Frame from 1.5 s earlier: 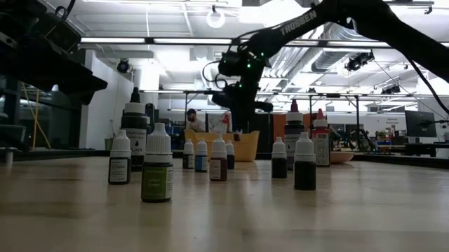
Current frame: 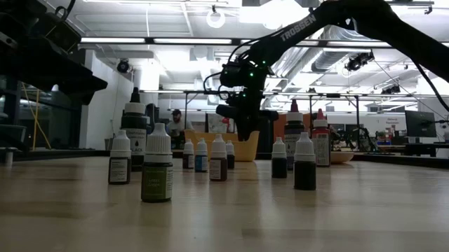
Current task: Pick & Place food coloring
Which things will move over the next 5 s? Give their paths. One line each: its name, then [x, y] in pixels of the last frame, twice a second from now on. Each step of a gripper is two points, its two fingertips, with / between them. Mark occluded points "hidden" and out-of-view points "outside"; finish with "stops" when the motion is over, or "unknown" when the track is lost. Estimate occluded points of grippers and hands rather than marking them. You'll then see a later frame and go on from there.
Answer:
robot's right gripper: [240, 142]/[244, 142] [241, 142]/[244, 142] [240, 142]/[244, 142] [240, 149]/[244, 149] [239, 148]/[243, 148] [239, 146]/[246, 147] [239, 134]/[246, 134] [232, 93]/[238, 94] [227, 61]/[227, 67] [246, 54]/[240, 62] [243, 58]/[242, 66]

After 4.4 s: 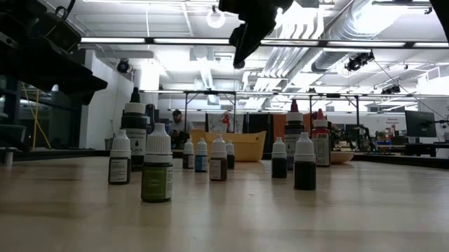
small dark food coloring bottle: [229, 155] [229, 155] [229, 155] [229, 155] [229, 155] [229, 154] [228, 153] [227, 151] [221, 143] [203, 76] [220, 80]
robot's right gripper: [241, 56]/[236, 63] [247, 50]/[244, 58] [232, 94]/[232, 99] [234, 123]/[231, 126] [232, 137]/[228, 138] [231, 150]/[228, 150] [230, 149]/[227, 150] [229, 149]/[227, 150] [222, 137]/[221, 137] [205, 71]/[205, 72] [219, 76]/[221, 77]

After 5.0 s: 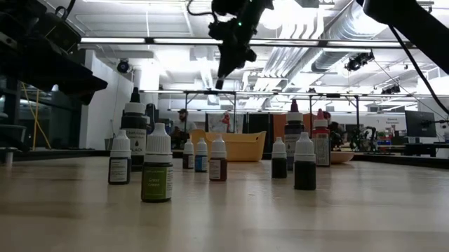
small dark food coloring bottle: [220, 80] [233, 95] [236, 118] [242, 127] [242, 136] [246, 140] hidden hidden hidden hidden hidden
robot's right gripper: [219, 76]/[221, 77] [233, 89]/[234, 89] [235, 119]/[237, 119] [241, 123]/[244, 124] [240, 134]/[243, 135] [244, 136]/[247, 136] [245, 140]/[247, 140] [244, 140]/[247, 140] [243, 140]/[247, 140] [233, 116]/[237, 117] [229, 78]/[230, 80]

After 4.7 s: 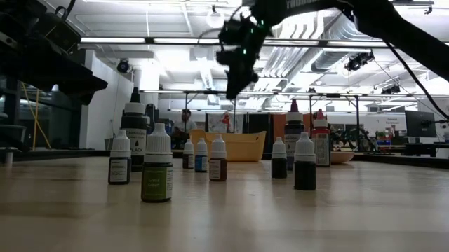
robot's right gripper: [228, 98]/[231, 99] [227, 62]/[227, 65] [233, 38]/[229, 43] [238, 39]/[236, 48] [228, 54]/[229, 64] [195, 99]/[200, 101] [186, 119]/[193, 121] [185, 140]/[196, 141] [188, 146]/[199, 148] [184, 145]/[195, 147] [184, 145]/[193, 147]

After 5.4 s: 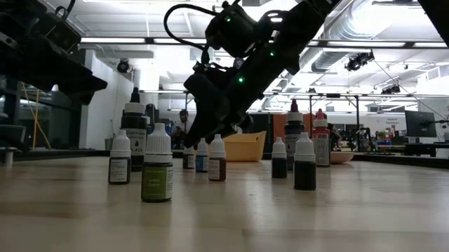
small white-labeled food coloring bottle: [189, 154] [189, 154] [189, 154] [188, 154] [187, 151] [187, 139] [194, 94] [207, 78] [226, 101] [235, 116] [242, 126]
robot's right gripper: [186, 146]/[193, 147] [185, 145]/[192, 147] [185, 147]/[191, 148] [187, 147]/[190, 148] [187, 147]/[189, 148] [183, 134]/[185, 134] [187, 77]/[189, 77] [205, 72]/[206, 72] [224, 101]/[226, 101] [235, 120]/[236, 120] [241, 123]/[243, 124]

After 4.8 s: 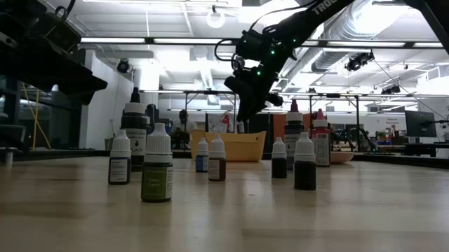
small white-labeled food coloring bottle: [240, 125] [244, 128] [243, 139] hidden hidden hidden hidden hidden hidden hidden hidden
robot's right gripper: [238, 121]/[240, 121] [242, 124]/[244, 124] [241, 133]/[243, 133] [242, 142]/[244, 142] [240, 142]/[245, 143] [238, 131]/[244, 132] [230, 86]/[235, 89] [236, 39]/[239, 44] [245, 8]/[242, 15] [279, 23]/[276, 33] [316, 55]/[320, 66]

